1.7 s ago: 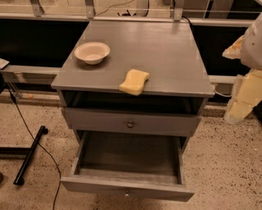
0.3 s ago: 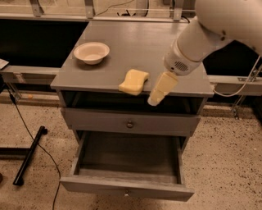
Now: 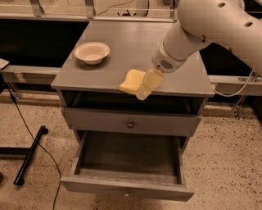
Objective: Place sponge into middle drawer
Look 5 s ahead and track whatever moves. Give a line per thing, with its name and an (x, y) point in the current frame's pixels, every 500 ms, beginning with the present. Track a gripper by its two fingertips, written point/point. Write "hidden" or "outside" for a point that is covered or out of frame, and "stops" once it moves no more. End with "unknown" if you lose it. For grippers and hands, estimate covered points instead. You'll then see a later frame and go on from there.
yellow sponge: (134, 82) (134, 82) (134, 82) (134, 82) (136, 79) (143, 74) (158, 67) (159, 72) (165, 89) (171, 100) (178, 111)
robot gripper: (141, 98)/(157, 57) (129, 97)/(146, 58) (126, 96)/(142, 62) (128, 95)/(140, 71) (132, 90)/(140, 72) (140, 84)/(146, 67) (155, 78)/(162, 60) (156, 84)/(163, 66) (163, 101)/(169, 82) (169, 112)/(175, 92) (176, 124)/(181, 101)

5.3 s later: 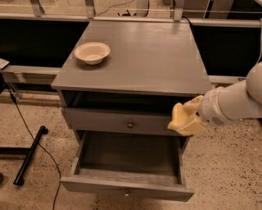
yellow sponge: (182, 119) (185, 127) (188, 139) (188, 148) (186, 152) (180, 153) (176, 156) (170, 160) (164, 162) (160, 162) (159, 160)
robot gripper: (180, 132)/(185, 107) (182, 140)/(188, 116) (185, 150)/(192, 129) (187, 159)/(191, 139) (185, 163)/(189, 143) (179, 164)/(183, 145) (174, 166)/(179, 148) (169, 170)/(173, 153) (164, 172)/(168, 155) (159, 172)/(164, 155) (157, 171)/(163, 152)

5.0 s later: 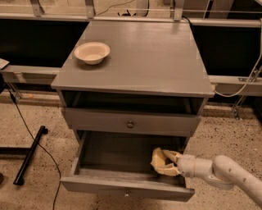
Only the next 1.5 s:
yellow sponge: (159, 160) (160, 169) (160, 172) (160, 172)
robot gripper: (157, 171)/(163, 152) (157, 176)/(167, 147) (162, 176)/(173, 144) (169, 174)/(182, 142)

